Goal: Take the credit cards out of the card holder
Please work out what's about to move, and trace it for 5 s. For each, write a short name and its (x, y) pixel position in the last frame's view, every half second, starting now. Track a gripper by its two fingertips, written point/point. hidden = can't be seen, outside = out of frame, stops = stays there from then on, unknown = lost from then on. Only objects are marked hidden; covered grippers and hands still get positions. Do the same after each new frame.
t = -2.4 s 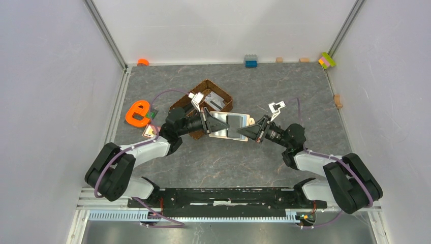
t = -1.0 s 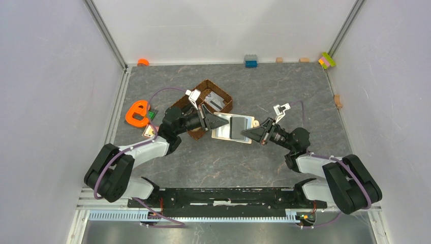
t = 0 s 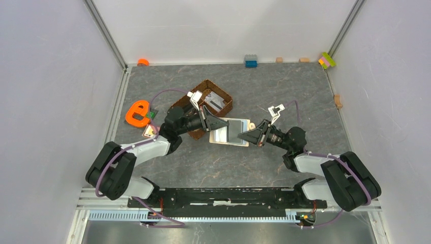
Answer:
beige card holder: (230, 132) (230, 129) (231, 129) (233, 131) (234, 130) (235, 130) (236, 129) (246, 127) (253, 126) stops
dark grey credit card: (234, 131) (235, 130) (236, 130) (238, 131) (237, 129) (237, 129) (238, 129) (231, 125) (221, 116) (209, 104) hidden
robot's left gripper: (228, 123)/(228, 123) (230, 121)/(230, 121) (233, 121)/(233, 121) (231, 122)/(231, 122) (230, 122)/(230, 122) (230, 123)/(230, 123) (234, 127)/(234, 127) (228, 122)/(228, 122) (217, 120)/(217, 120) (199, 102)/(199, 102) (185, 101)/(185, 101)
robot's right gripper: (238, 135)/(238, 135) (238, 134)/(238, 134) (239, 134)/(239, 134) (241, 134)/(241, 133) (243, 131)/(243, 131) (245, 131)/(245, 131) (246, 130)/(246, 130) (253, 129)/(253, 129) (261, 128)/(262, 128) stops

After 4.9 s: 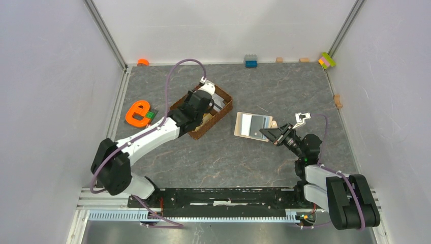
beige card holder: (253, 127) (253, 126) (253, 126) (253, 127) (252, 126) (252, 126) (249, 127) (245, 129) (240, 131) stops
robot's left gripper: (185, 101)/(185, 101) (190, 97)/(190, 97) (188, 103)/(188, 103) (182, 93)/(192, 106) (203, 107)/(223, 114) (211, 127)/(227, 132) (215, 126)/(228, 129) (223, 132)/(234, 136) (218, 124)/(229, 128) (217, 130)/(230, 132) (209, 129)/(223, 128)
robot's right gripper: (261, 129)/(261, 129) (261, 128)/(261, 128) (260, 129)/(261, 129) (260, 129)/(261, 129) (260, 130)/(260, 130) (260, 129)/(260, 129) (258, 130)/(258, 130) (252, 131)/(252, 131) (246, 134)/(246, 134) stops

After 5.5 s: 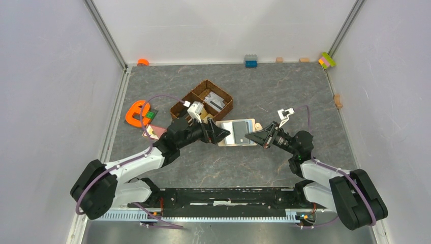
beige card holder: (237, 133) (237, 132) (237, 132) (237, 132) (236, 134) (236, 135) (235, 137) (234, 138) (233, 140) (234, 141) (236, 142)
robot's left gripper: (218, 128)/(229, 131) (223, 131)/(230, 132) (229, 131)/(229, 131) (229, 131)/(229, 131) (230, 133)/(230, 133) (231, 136)/(231, 136) (233, 136)/(233, 136) (230, 138)/(233, 138) (228, 136)/(238, 137) (231, 137)/(236, 137) (233, 137)/(234, 137)
robot's right gripper: (246, 134)/(246, 134) (246, 134)/(246, 134) (246, 134)/(247, 133) (246, 133)/(246, 133) (244, 135)/(244, 135) (241, 136)/(241, 136) (240, 137)/(240, 137) stops

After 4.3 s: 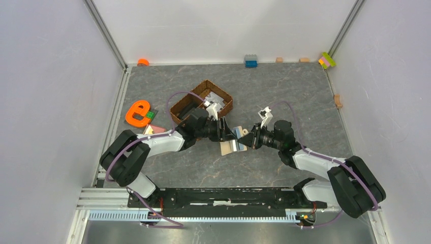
beige card holder: (234, 141) (235, 142) (237, 142) (236, 143) (235, 143) (235, 143) (234, 144) (240, 141) (248, 138) (244, 139) (238, 139)
robot's left gripper: (229, 137)/(236, 137) (233, 138)/(235, 138) (228, 140)/(229, 140) (228, 141)/(229, 141) (229, 141)/(233, 141) (226, 140)/(230, 140) (220, 123)/(236, 129) (238, 121)/(251, 132) (239, 124)/(250, 137) (235, 119)/(249, 132) (219, 121)/(236, 128)
robot's right gripper: (238, 140)/(238, 140) (241, 140)/(241, 140) (240, 137)/(243, 136) (232, 142)/(245, 138) (230, 145)/(241, 140) (238, 136)/(238, 136) (240, 137)/(240, 137) (250, 135)/(250, 135) (253, 132)/(253, 132) (246, 135)/(246, 135) (245, 136)/(245, 136)

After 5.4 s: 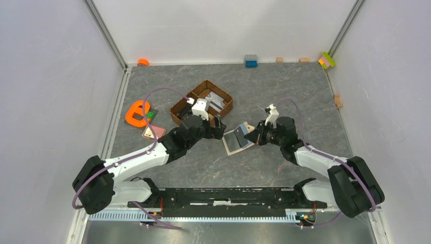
robot's left gripper: (207, 122)/(224, 125) (208, 127)/(222, 127) (213, 127)/(225, 128) (218, 129)/(228, 130) (225, 129)/(232, 132) (227, 129)/(233, 131) (227, 128)/(229, 129) stops
robot's right gripper: (246, 136)/(246, 136) (245, 135)/(245, 135) (246, 133)/(246, 133) (250, 130)/(250, 130) (250, 131)/(250, 131) (250, 131)/(250, 131) (251, 131)/(251, 131) (251, 131)/(251, 131) (256, 125)/(262, 122) (239, 134)/(242, 131) (235, 139)/(237, 136)

